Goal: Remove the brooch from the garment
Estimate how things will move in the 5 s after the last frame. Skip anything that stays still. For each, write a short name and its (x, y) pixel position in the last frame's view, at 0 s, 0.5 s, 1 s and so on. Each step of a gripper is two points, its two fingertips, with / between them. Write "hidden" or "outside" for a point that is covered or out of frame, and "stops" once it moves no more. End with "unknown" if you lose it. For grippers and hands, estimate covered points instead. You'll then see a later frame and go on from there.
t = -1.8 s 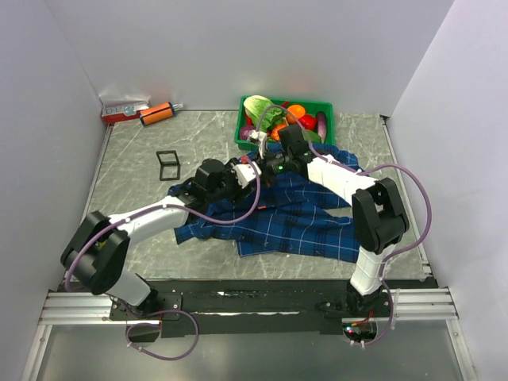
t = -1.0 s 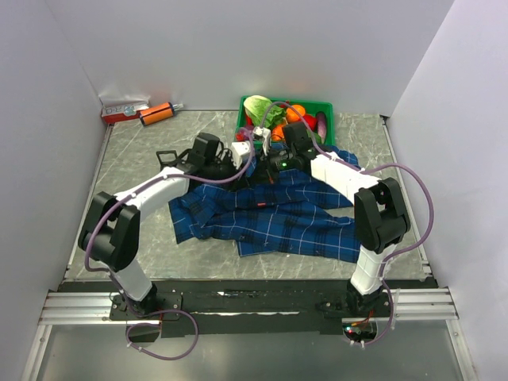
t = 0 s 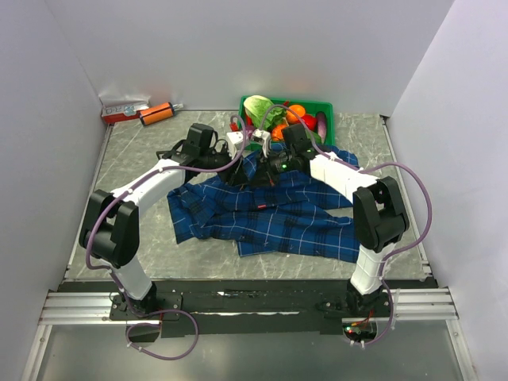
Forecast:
robot's left gripper: (245, 174)/(250, 182) (241, 178)/(245, 185) (241, 182)/(242, 183) (242, 188)/(243, 189) (245, 175)/(245, 175) (241, 178)/(241, 178) (242, 180)/(242, 180) (242, 189)/(242, 189) stops

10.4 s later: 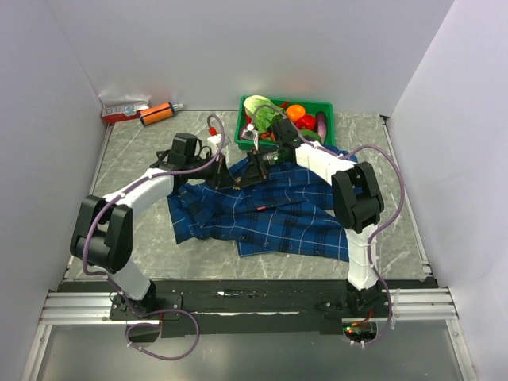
gold brooch: (237, 183) (233, 186) (225, 187) (222, 168) (232, 141) (238, 137) (237, 138) (236, 139) (236, 140) (237, 146) (241, 163)
robot's left gripper: (237, 184)/(237, 184) (236, 186)/(236, 186) (222, 190)/(222, 190) (217, 173)/(217, 173) (229, 139)/(229, 139) (233, 131)/(233, 131) (234, 137)/(234, 137) (233, 136)/(233, 136) (234, 141)/(234, 141) (237, 149)/(237, 149) (239, 162)/(239, 162)
robot's right gripper: (238, 187)/(239, 184) (247, 198)/(248, 192) (249, 191)/(249, 191) (261, 179)/(264, 175) (268, 148)/(273, 141) (249, 142)/(252, 139) (236, 146)/(238, 145) (237, 149)/(238, 149) (237, 148)/(238, 148) (237, 148)/(239, 148) (248, 149)/(249, 149)

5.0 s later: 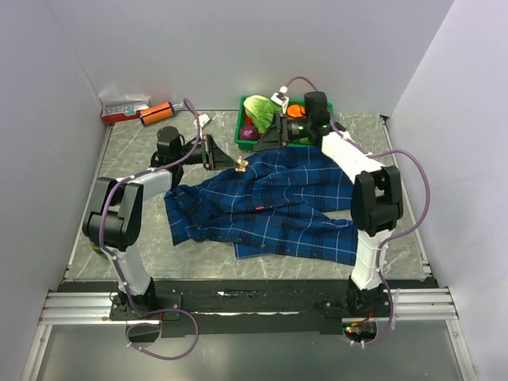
gold brooch: (241, 164) (247, 172) stops
robot's left gripper: (239, 165)/(239, 165) (244, 173)/(244, 173) (244, 174)/(244, 174) (244, 174)/(244, 174) (244, 176)/(244, 176) (244, 175)/(244, 175) (244, 174)/(244, 174) (244, 176)/(244, 176) (244, 174)/(244, 174) stops
robot's right gripper: (252, 149)/(253, 149) (249, 172)/(250, 173) (246, 175)/(246, 175) (245, 175)/(245, 175) (245, 177)/(245, 178) (245, 176)/(245, 176) (245, 176)/(245, 176) (244, 177)/(244, 177) (245, 174)/(245, 175) stops

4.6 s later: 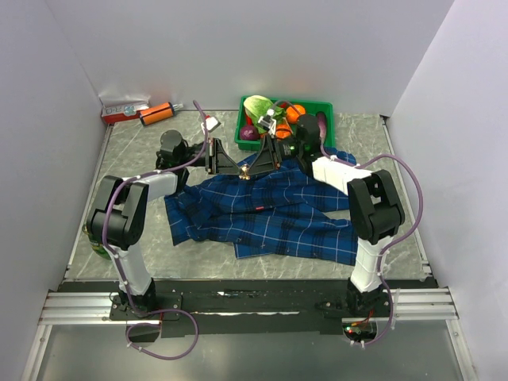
robot's right gripper: (246, 173)/(245, 174) (248, 174)/(247, 174) (246, 172)/(246, 173) (245, 174)/(245, 174) (244, 174)/(244, 174) (243, 175)/(243, 175) (243, 174)/(243, 174) (244, 175)/(247, 175) (251, 169)/(253, 168) (245, 165)/(248, 164) (241, 168)/(246, 166)

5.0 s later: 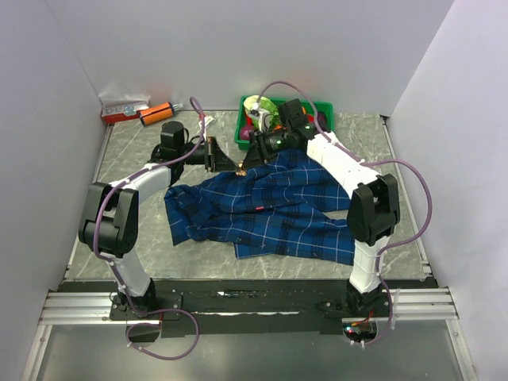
robot's right gripper: (241, 168)/(246, 166) (243, 169)/(250, 165) (245, 160)/(254, 156) (242, 138)/(253, 133) (256, 154)/(260, 152) (251, 163)/(252, 160) (248, 167)/(250, 165) (249, 167)/(249, 166) (247, 168)/(247, 168) (248, 165)/(248, 165) (249, 160)/(249, 160)

